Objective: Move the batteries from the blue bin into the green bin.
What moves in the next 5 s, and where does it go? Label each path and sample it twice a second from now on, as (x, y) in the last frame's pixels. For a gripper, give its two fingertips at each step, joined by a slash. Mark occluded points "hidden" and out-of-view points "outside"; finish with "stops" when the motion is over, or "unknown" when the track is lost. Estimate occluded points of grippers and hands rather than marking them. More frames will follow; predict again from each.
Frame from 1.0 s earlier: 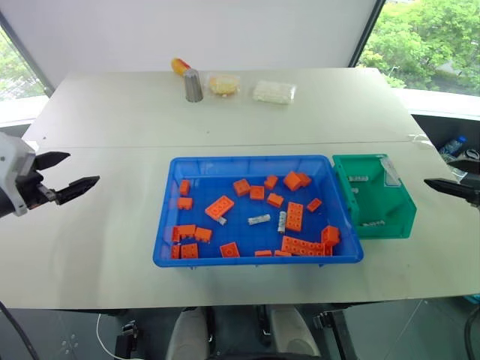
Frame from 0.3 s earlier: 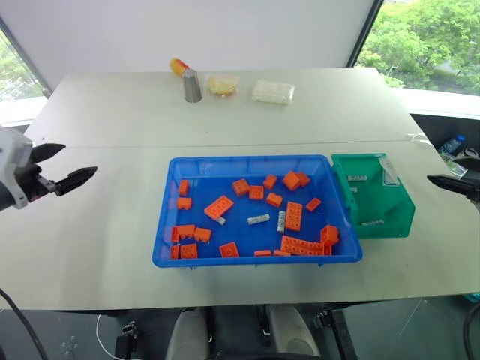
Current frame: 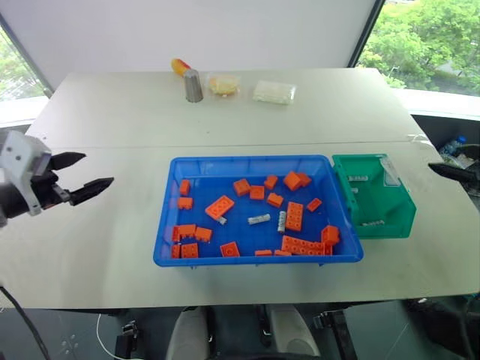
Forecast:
orange eight-stud brick: (219, 207) (219, 207) (219, 207) (219, 207) (217, 207) (201, 206) (179, 208) (175, 212) (175, 212) (177, 212) (180, 213)
silver battery: (216, 217) (216, 217) (216, 217) (216, 217) (216, 217) (216, 217) (215, 217) (213, 216) (213, 216) (221, 202) (258, 184)
left gripper: (86, 155)/(114, 178) (143, 174)/(158, 207) (154, 188)/(167, 223) (161, 195)/(175, 229) (162, 191)/(176, 226) (162, 187)/(177, 222) (164, 184)/(179, 219) (169, 181)/(184, 216) (171, 181)/(184, 216) (179, 181)/(190, 218) (190, 179)/(200, 217)
right gripper: (457, 148)/(428, 164) (321, 117)/(319, 148) (211, 172)/(228, 202) (206, 187)/(224, 215) (211, 193)/(225, 215) (199, 198)/(207, 213) (187, 192)/(190, 210) (207, 178)/(198, 201) (216, 192)/(206, 214) (225, 192)/(219, 207) (251, 172)/(246, 184)

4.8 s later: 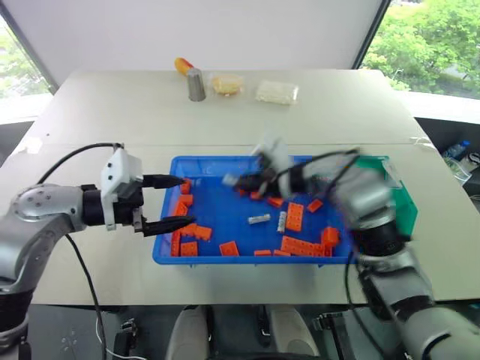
silver battery: (233, 181) (296, 189) (360, 198) hidden hidden hidden (356, 199) hidden hidden hidden hidden
silver battery: (259, 219) (261, 220) (263, 220) (262, 223) (262, 227) (311, 198) (371, 171) hidden hidden hidden hidden
left gripper: (187, 181)/(197, 219) (195, 177)/(204, 214) (203, 173)/(211, 209) (203, 173)/(211, 210) (203, 174)/(212, 210) (203, 172)/(213, 208) (204, 170)/(214, 205) (205, 170)/(215, 207) (205, 173)/(215, 210) (211, 181)/(219, 219) (215, 185)/(220, 223)
right gripper: (236, 177)/(232, 185) (273, 164)/(267, 181) (309, 150)/(301, 177) (277, 193)/(278, 216) (256, 215)/(260, 233) (305, 194)/(302, 201) (365, 168)/(360, 174) (324, 173)/(319, 194) (290, 194)/(290, 223) (285, 206)/(283, 239) (282, 206)/(277, 230)

